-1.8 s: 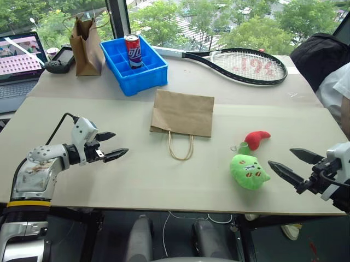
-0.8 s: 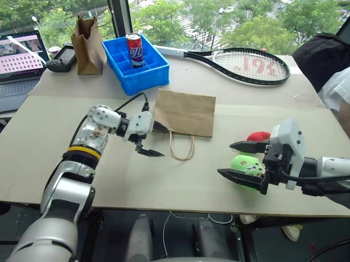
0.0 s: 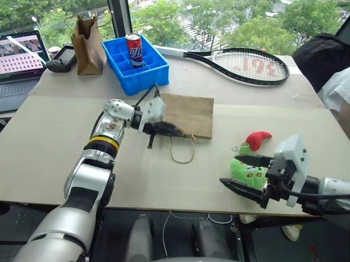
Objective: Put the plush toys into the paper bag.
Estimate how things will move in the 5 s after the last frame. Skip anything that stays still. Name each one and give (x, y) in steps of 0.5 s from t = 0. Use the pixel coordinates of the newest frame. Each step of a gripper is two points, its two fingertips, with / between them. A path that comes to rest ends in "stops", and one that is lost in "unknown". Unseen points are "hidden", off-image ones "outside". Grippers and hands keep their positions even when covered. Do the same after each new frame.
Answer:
brown paper bag: (182, 117) (188, 127) (192, 134) (188, 130) (184, 125) (182, 118) (188, 124) (192, 130) (196, 132) (193, 135) (188, 130)
green cat plush toy: (249, 172) (248, 171) (246, 170) (245, 170) (245, 170) (246, 170) (247, 171) (280, 164) (273, 130) (219, 144) (198, 143)
left gripper: (182, 133)/(183, 135) (192, 124)/(194, 126) (201, 115)/(203, 116) (198, 93)/(199, 95) (194, 71)/(196, 73) (196, 68)/(197, 71) (210, 82)/(212, 84) (222, 93)/(223, 95) (228, 95)/(230, 97) (231, 94)/(232, 95) (226, 96)/(228, 97)
right gripper: (234, 157)/(219, 179) (212, 151)/(204, 162) (193, 145)/(190, 147) (192, 146)/(189, 149) (191, 148)/(188, 150) (215, 127)/(202, 136) (243, 145)/(225, 157) (285, 161)/(271, 170) (278, 129)/(266, 135) (221, 141)/(213, 149) (198, 137)/(188, 146)

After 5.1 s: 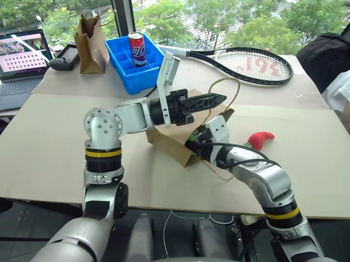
green cat plush toy: (196, 141) hidden hidden hidden hidden hidden hidden hidden hidden hidden (189, 126)
red chili plush toy: (257, 142) (256, 142) (249, 141) (223, 144) (200, 142) (198, 139) (200, 141) (202, 143) (200, 133) (197, 120) (194, 108)
left gripper: (225, 97)/(227, 98) (217, 105)/(219, 106) (214, 113)/(216, 114) (217, 110)/(218, 111) (219, 108)/(221, 110) (221, 110)/(222, 112) (221, 111)/(222, 113) (221, 112)/(223, 114) (207, 100)/(209, 101) (191, 85)/(193, 87) (175, 75)/(178, 77)
right gripper: (196, 135)/(185, 144) (226, 132)/(207, 142) (259, 134)/(242, 138) (227, 139)/(215, 143) (200, 138)/(191, 143) (203, 142)/(193, 150) (210, 150)/(197, 161) (218, 159)/(202, 173) (217, 140)/(207, 150) (217, 118)/(210, 124) (216, 100)/(213, 103)

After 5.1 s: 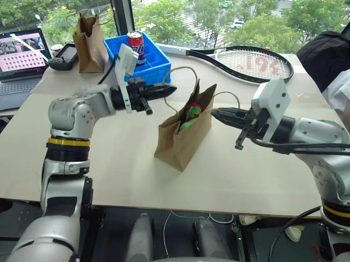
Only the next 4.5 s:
brown paper bag: (185, 128) (192, 134) (192, 134) (191, 134) (189, 131) (194, 131) (205, 132) (194, 147) (190, 146) (194, 146)
green cat plush toy: (188, 129) (196, 134) (195, 133) (193, 132) hidden hidden hidden hidden hidden hidden
left gripper: (175, 87)/(177, 88) (150, 65)/(159, 74) (149, 126)/(151, 145) (176, 131)/(186, 149) (177, 131)/(192, 149) (178, 130)/(183, 136) (173, 121)/(175, 123) (164, 135)/(166, 137) (130, 116)/(131, 135) (116, 147)/(131, 161)
right gripper: (213, 110)/(211, 112) (251, 55)/(229, 81) (248, 123)/(244, 129) (205, 139)/(202, 141) (188, 138)/(186, 139) (203, 147)/(201, 149) (237, 171)/(235, 172) (248, 172)/(246, 174) (247, 170)/(245, 171) (265, 154)/(258, 160)

